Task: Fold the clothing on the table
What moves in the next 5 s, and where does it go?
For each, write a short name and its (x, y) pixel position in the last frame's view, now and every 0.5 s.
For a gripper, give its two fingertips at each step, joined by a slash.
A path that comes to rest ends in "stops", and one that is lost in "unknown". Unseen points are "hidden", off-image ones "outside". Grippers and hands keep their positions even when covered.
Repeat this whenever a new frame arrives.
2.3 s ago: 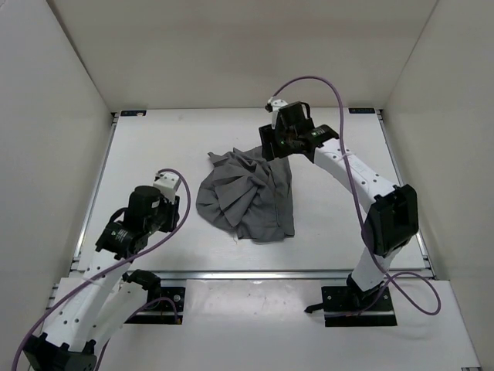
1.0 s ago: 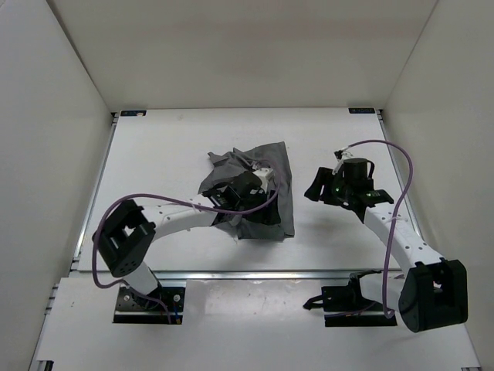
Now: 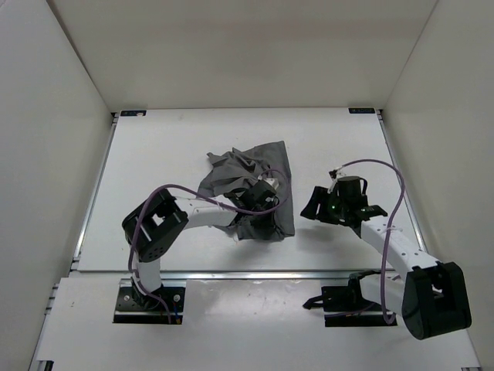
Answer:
gray pleated skirt: (249, 193) (246, 192) (251, 188) (248, 190) (245, 192) (243, 193) (242, 194) (245, 193) (248, 193) (242, 183) (252, 190)
robot's left gripper: (275, 226)/(275, 226) (270, 226)/(270, 226) (259, 213)/(259, 213) (212, 225)/(212, 225) (198, 237)/(210, 235) (194, 230)/(206, 226) (188, 236)/(201, 231) (191, 248)/(206, 243) (206, 244)/(213, 241) (201, 195)/(201, 195) (170, 147)/(172, 146)
robot's right gripper: (302, 214)/(312, 216) (286, 229)/(294, 231) (283, 229)/(283, 229) (292, 221)/(292, 221) (293, 223)/(293, 223) (292, 226)/(292, 226) (296, 225)/(296, 225) (304, 218)/(304, 218) (302, 217)/(302, 217) (299, 194)/(299, 194) (321, 140)/(321, 140)

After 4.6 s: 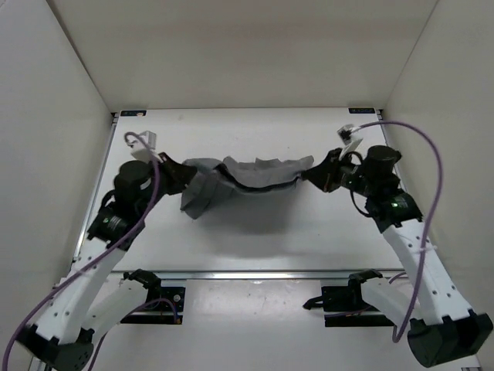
gray pleated skirt: (239, 180) (256, 193) (256, 109) (252, 159) (257, 197) (259, 198) (264, 188) (266, 176) stops
robot's left gripper: (192, 169)/(193, 169) (177, 138)/(178, 138) (179, 96)/(181, 95) (202, 221)/(204, 220) (200, 230)/(201, 230) (195, 210)/(196, 209) (205, 173)/(207, 173) (191, 157)/(201, 149) (196, 201)/(208, 194) (198, 194)/(207, 187) (202, 189)/(202, 189)
robot's right gripper: (303, 173)/(303, 173) (314, 132)/(314, 132) (313, 90)/(313, 90) (300, 198)/(300, 198) (307, 234)/(307, 234) (310, 206)/(310, 206) (312, 176)/(312, 176) (314, 144)/(324, 148) (314, 184)/(324, 190) (313, 202)/(323, 210) (312, 202)/(322, 211)

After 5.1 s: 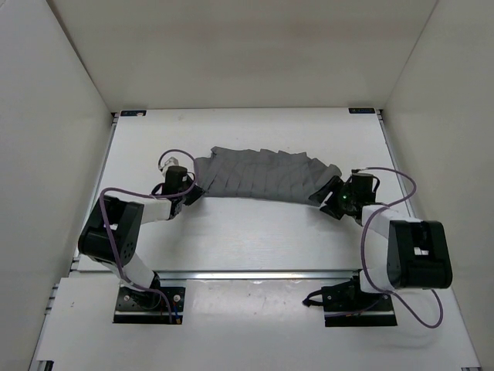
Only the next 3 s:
gray pleated skirt: (266, 175) (272, 177) (255, 179) (241, 186) (239, 187) stops
robot's left gripper: (203, 190)/(203, 190) (215, 200)/(215, 200) (225, 206)/(225, 206) (220, 208)/(220, 208) (219, 210)/(219, 210) (219, 211)/(219, 211) (207, 209)/(216, 203)
robot's right gripper: (310, 198)/(319, 207) (322, 192)/(322, 192) (261, 149)/(261, 149) (230, 216)/(230, 216) (234, 194)/(234, 194) (226, 201)/(226, 201) (221, 194)/(225, 191)

